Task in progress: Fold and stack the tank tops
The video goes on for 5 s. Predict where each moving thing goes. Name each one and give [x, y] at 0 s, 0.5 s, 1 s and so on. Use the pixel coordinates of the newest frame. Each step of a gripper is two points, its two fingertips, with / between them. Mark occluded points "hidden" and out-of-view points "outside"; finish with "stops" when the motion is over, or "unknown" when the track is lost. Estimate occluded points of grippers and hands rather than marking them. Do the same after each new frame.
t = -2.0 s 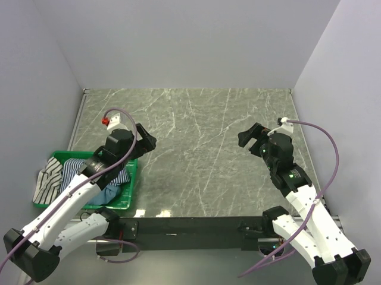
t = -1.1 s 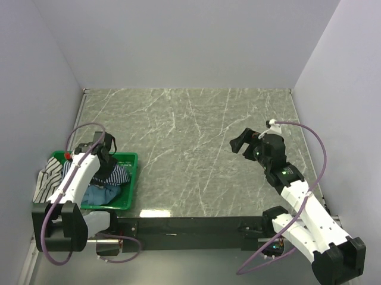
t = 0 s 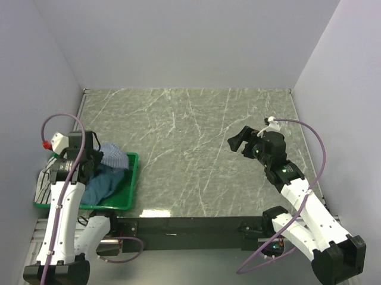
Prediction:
blue and white striped tank top: [102, 162] [106, 164] [106, 163] [141, 135] [182, 109] [193, 151] [192, 153] [192, 153] [192, 152] [188, 98] [182, 104]
robot's left gripper: [94, 161]/[97, 156] [101, 173]/[109, 158] [109, 174]/[111, 171] [106, 108]/[106, 108] [180, 108]/[180, 108] [178, 164]/[189, 160] [163, 147]/[172, 141] [168, 151]/[176, 146] [175, 146]/[175, 146] [169, 84]/[169, 84] [170, 91]/[170, 91]
robot's right gripper: [229, 140]/[245, 144] [229, 140]/[245, 145] [229, 140]/[245, 145] [231, 128]/[247, 133] [241, 99]/[258, 106] [221, 133]/[237, 139] [202, 134]/[213, 137] [194, 128]/[204, 130] [199, 131]/[199, 131] [204, 66]/[204, 66] [222, 92]/[223, 92]

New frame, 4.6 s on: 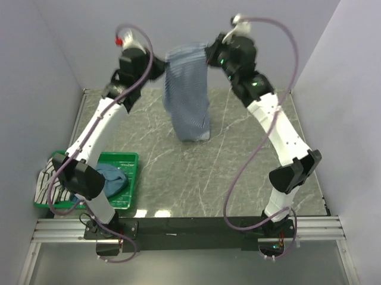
blue and white striped tank top: [188, 90] [181, 106] [178, 137] [178, 137] [178, 137] [178, 137] [178, 137] [178, 137] [178, 137] [177, 137] [173, 138]
robot's left gripper: [168, 64]/[168, 64] [169, 117]/[169, 116] [152, 144]/[159, 139] [163, 121]/[168, 117] [171, 128]/[178, 124] [170, 133]/[177, 128] [172, 132]/[179, 128] [174, 130]/[179, 126] [175, 131]/[176, 131] [165, 131]/[165, 131] [134, 148]/[134, 148]
robot's right gripper: [207, 49]/[207, 49] [222, 115]/[227, 116] [215, 140]/[224, 143] [188, 133]/[193, 134] [197, 138]/[201, 139] [200, 138]/[203, 138] [201, 139]/[204, 140] [201, 139]/[204, 140] [201, 139]/[204, 140] [198, 139]/[200, 140] [183, 139]/[187, 139]

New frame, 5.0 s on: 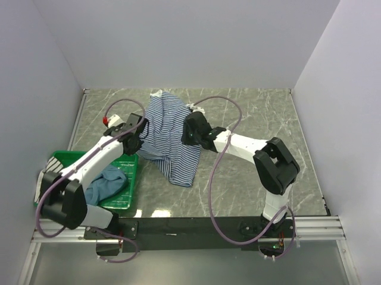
blue and white striped tank top: [173, 138] [170, 139] [172, 136] [176, 135] [177, 135] [179, 133] [185, 101] [190, 79] [193, 85] [194, 88] [196, 110]
robot's left gripper: [133, 148]/[133, 148] [129, 154]/[129, 154] [128, 151]/[128, 151] [131, 149]/[131, 149] [133, 148]/[133, 148] [132, 148]/[132, 148] [135, 105]/[135, 105] [118, 48]/[118, 48] [132, 36]/[132, 36] [147, 33]/[147, 33] [157, 148]/[157, 148]
robot's right gripper: [182, 140]/[186, 140] [176, 152]/[181, 151] [187, 156]/[187, 156] [216, 149]/[216, 149] [212, 162]/[217, 163] [213, 167]/[213, 167] [236, 109]/[236, 109] [259, 44]/[259, 44] [245, 35]/[245, 35] [248, 31]/[248, 31] [241, 149]/[242, 150]

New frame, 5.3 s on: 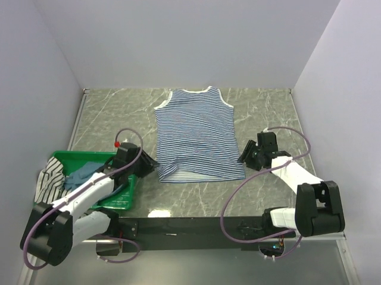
blue and white striped tank top: [198, 137] [198, 137] [198, 137] [198, 137] [197, 137] [197, 137] [197, 136] [195, 132] [192, 122] [202, 114] [205, 106]
robot's left gripper: [154, 169]/[159, 164] [157, 168]/[162, 165] [159, 172]/[165, 169] [159, 175]/[164, 173] [160, 171]/[160, 171] [158, 159]/[158, 159] [158, 157]/[158, 157] [159, 155]/[159, 155] [150, 138]/[150, 138] [141, 97]/[141, 97] [145, 46]/[145, 46]
robot's right gripper: [238, 160]/[247, 165] [240, 160]/[248, 164] [240, 160]/[248, 164] [240, 159]/[248, 163] [240, 159]/[247, 163] [240, 168]/[247, 172] [238, 179]/[243, 182] [238, 178]/[240, 179] [249, 147]/[249, 147] [273, 84]/[273, 84] [266, 24]/[266, 24]

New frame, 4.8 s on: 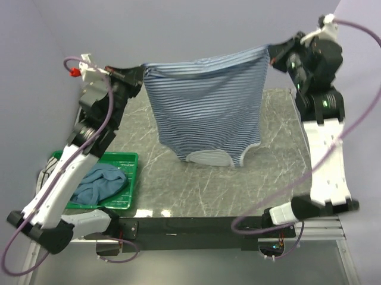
blue and white striped tank top: [207, 107] [200, 104] [193, 105] [200, 134] [203, 145] stops
robot's left gripper: [143, 66]/[143, 66] [150, 29]/[150, 29] [153, 116]/[153, 116] [169, 185]/[169, 185] [161, 181]/[168, 175] [144, 122]/[147, 119] [150, 122]/[154, 119] [151, 126]/[156, 122] [152, 128]/[156, 125] stops
robot's right gripper: [270, 46]/[270, 46] [271, 15]/[271, 15] [254, 124]/[254, 124] [258, 165]/[258, 165] [251, 160]/[257, 164] [183, 171]/[187, 171] [164, 192]/[167, 191] [166, 197]/[171, 195] [170, 195]/[170, 195] [168, 190]/[168, 190] [171, 196]/[171, 196]

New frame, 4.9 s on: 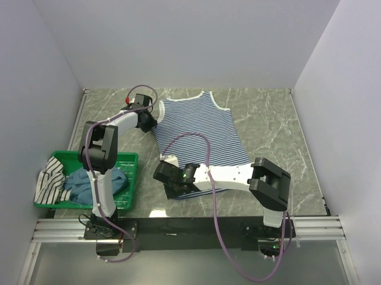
blue and white striped tank top: [202, 147] [199, 148] [194, 148] [197, 149] [199, 149] [199, 149] [198, 149] stops
robot's left gripper: [152, 130]/[155, 127] [151, 128]/[151, 128] [148, 116]/[148, 116] [173, 112]/[173, 112] [178, 116]/[180, 116] [173, 110]/[176, 108] [168, 120]/[169, 120] [159, 110]/[162, 108] [162, 98]/[168, 93] [196, 141]/[200, 139] [203, 155]/[207, 154]
robot's right gripper: [170, 195]/[170, 195] [164, 200]/[164, 200] [166, 192]/[166, 192] [183, 193]/[183, 193] [193, 194]/[193, 194] [196, 185]/[200, 184] [185, 187]/[188, 186] [156, 185]/[159, 184] [198, 124]/[204, 126] [222, 111]/[228, 114] [220, 117]/[223, 119]

